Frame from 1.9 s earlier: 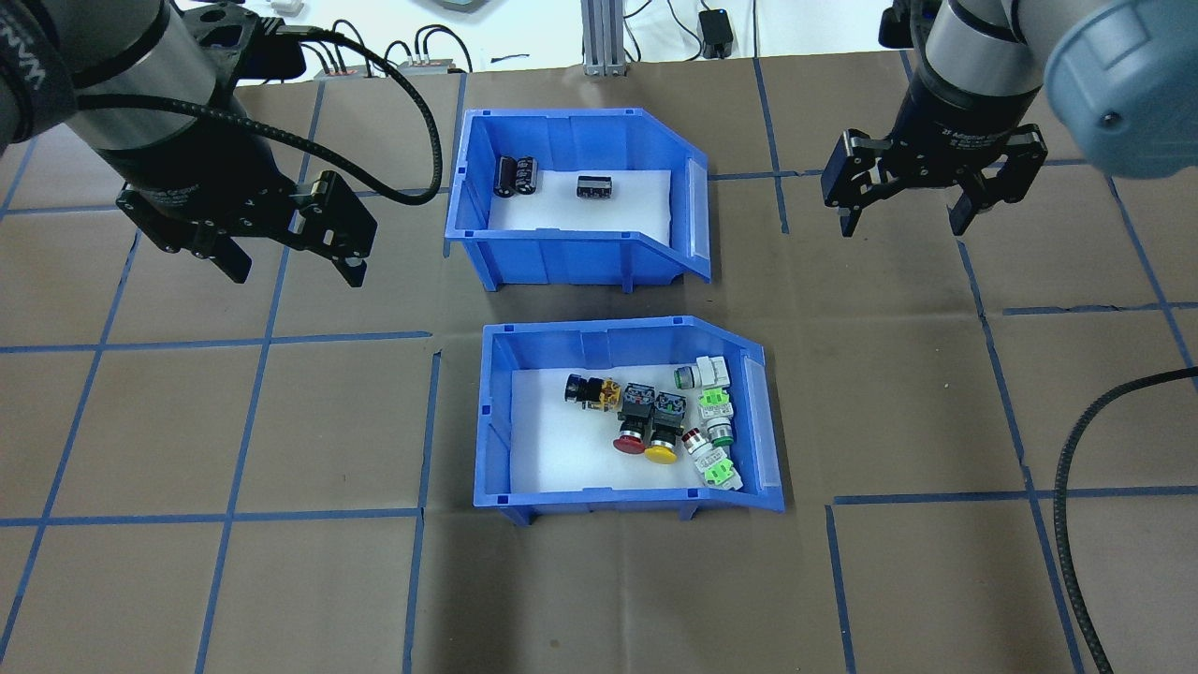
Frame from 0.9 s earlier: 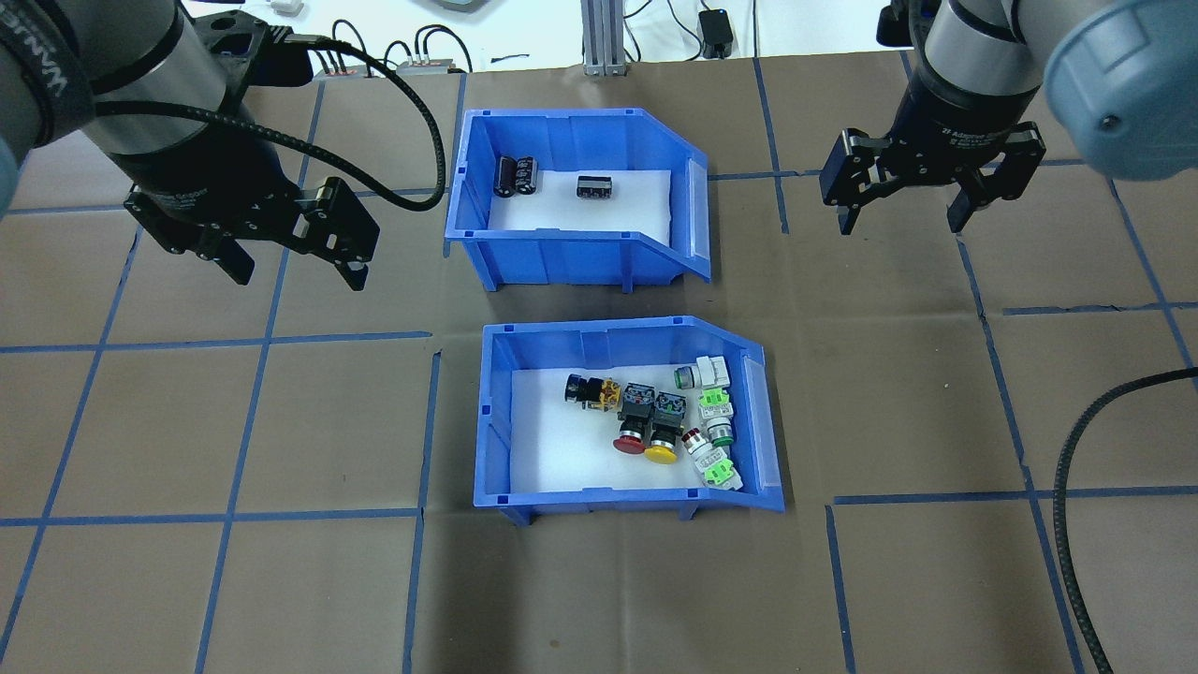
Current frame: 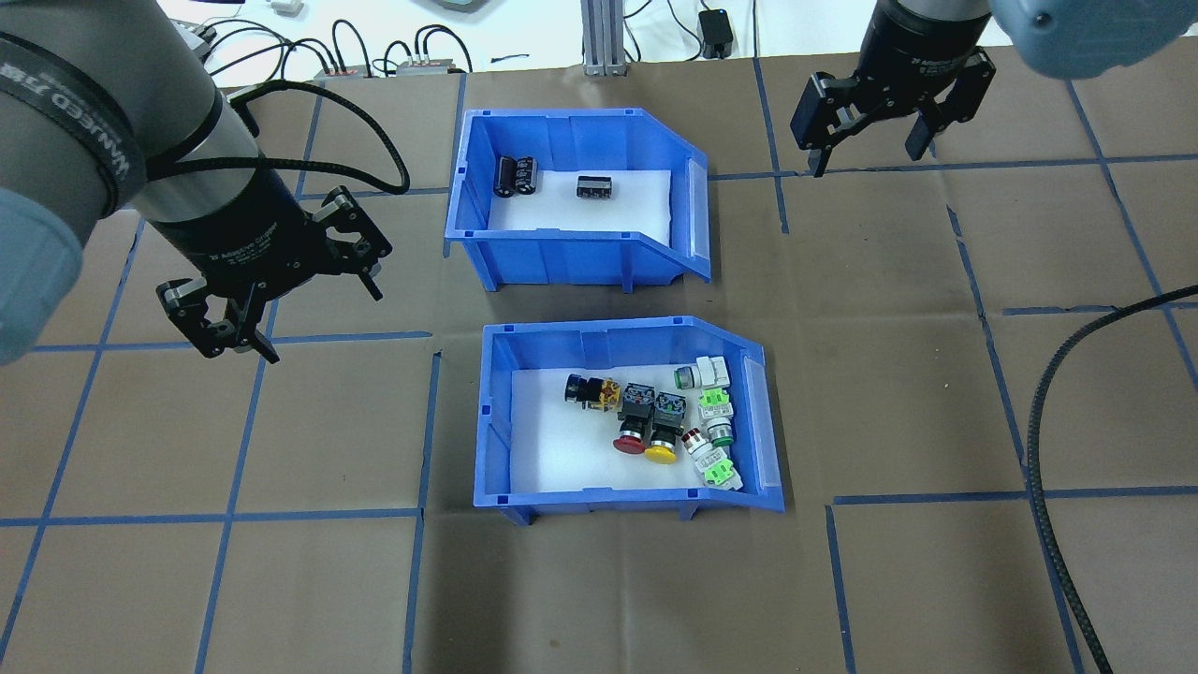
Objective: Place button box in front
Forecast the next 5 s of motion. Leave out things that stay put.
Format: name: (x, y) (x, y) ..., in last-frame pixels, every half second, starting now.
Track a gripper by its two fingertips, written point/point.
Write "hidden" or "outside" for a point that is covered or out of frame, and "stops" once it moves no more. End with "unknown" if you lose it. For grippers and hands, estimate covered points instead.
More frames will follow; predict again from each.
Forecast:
blue bin with colored push buttons: (625, 416) (625, 416) (625, 416) (625, 416) (625, 416) (625, 416) (625, 416) (625, 416) (618, 409) (595, 372) (561, 298)
blue bin with black capacitors: (578, 198) (578, 198) (578, 198) (578, 198) (578, 198) (578, 198) (578, 198) (601, 165) (683, 108) (836, 75) (962, 107)
robot's left gripper: (274, 351)/(370, 295) (326, 419)/(384, 336) (425, 468)/(452, 379) (516, 520)/(530, 430) (556, 520)/(561, 435) (587, 527)/(594, 442) (592, 540)/(599, 459) (608, 524)/(611, 489) (615, 503)/(615, 503) (586, 465)/(586, 465) (554, 385)/(554, 385)
robot's right gripper: (818, 170)/(911, 156) (756, 153)/(824, 114) (655, 171)/(696, 117) (573, 229)/(586, 167) (539, 254)/(544, 193) (546, 273)/(549, 233) (548, 254)/(548, 252) (553, 226)/(553, 224) (643, 157)/(643, 156) (808, 115)/(808, 114) (950, 147)/(950, 146)

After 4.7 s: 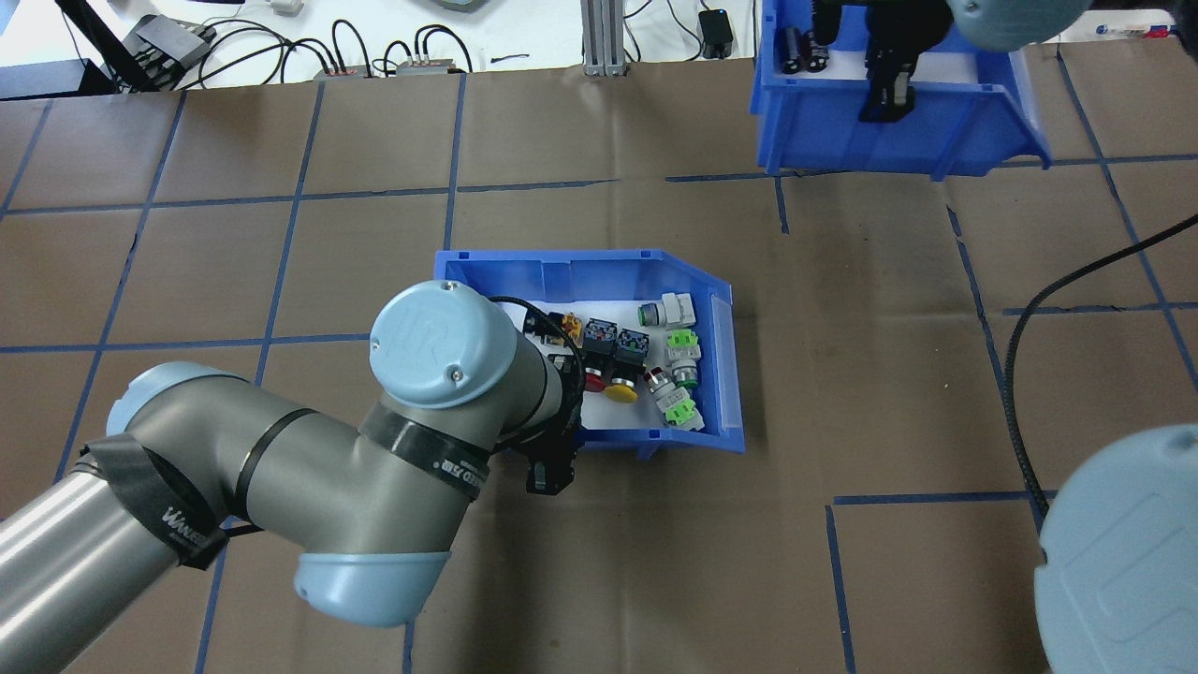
blue bin with colored push buttons: (584, 350) (546, 264) (541, 179) (579, 144) (609, 153) stops
blue bin with black capacitors: (897, 71) (1005, 130) (1059, 205) (1060, 228) (1060, 234) (1053, 240) (1012, 273) (918, 320) (827, 351) (762, 376) (713, 387)
robot's left gripper: (577, 442)/(577, 442) (535, 345)/(535, 345) (538, 250)/(538, 250) (577, 196)/(577, 195) (604, 215)/(612, 155) (597, 191)/(607, 126) (479, 156)/(516, 87) (347, 149)/(427, 98) (257, 136)/(363, 123) (184, 125)/(292, 126) (190, 149)/(294, 150)
robot's right gripper: (865, 118)/(865, 117) (1004, 179)/(1004, 177) (1083, 271)/(1083, 269) (1082, 303)/(1081, 301) (1082, 305)/(1081, 303) (1078, 311)/(1077, 309) (1030, 342)/(1029, 340) (906, 393)/(905, 390) (804, 433)/(804, 430) (740, 460)/(740, 457) (687, 474)/(687, 471)

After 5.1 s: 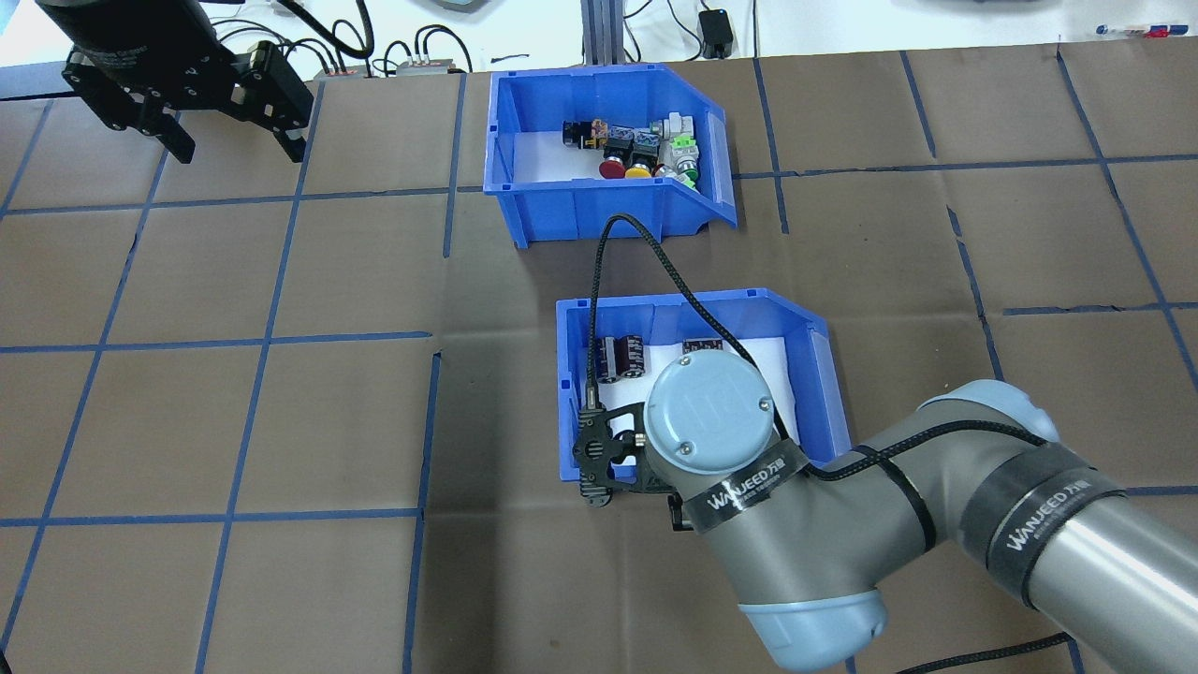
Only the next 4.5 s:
robot's left gripper: (193, 153)/(297, 153) (197, 155)/(300, 155) (200, 160)/(304, 161) (208, 181)/(310, 182) (209, 187)/(312, 188) (208, 187)/(311, 189) (202, 189)/(306, 192) (196, 200)/(302, 203) (196, 233)/(303, 236) (198, 238)/(305, 240)
robot's right gripper: (676, 474)/(676, 471) (666, 468)/(666, 465) (660, 469)/(660, 465) (653, 512)/(654, 429) (652, 499)/(654, 415) (699, 422)/(714, 336) (782, 305)/(840, 238) (812, 240)/(902, 222) (823, 233)/(920, 233) (839, 227)/(940, 229)

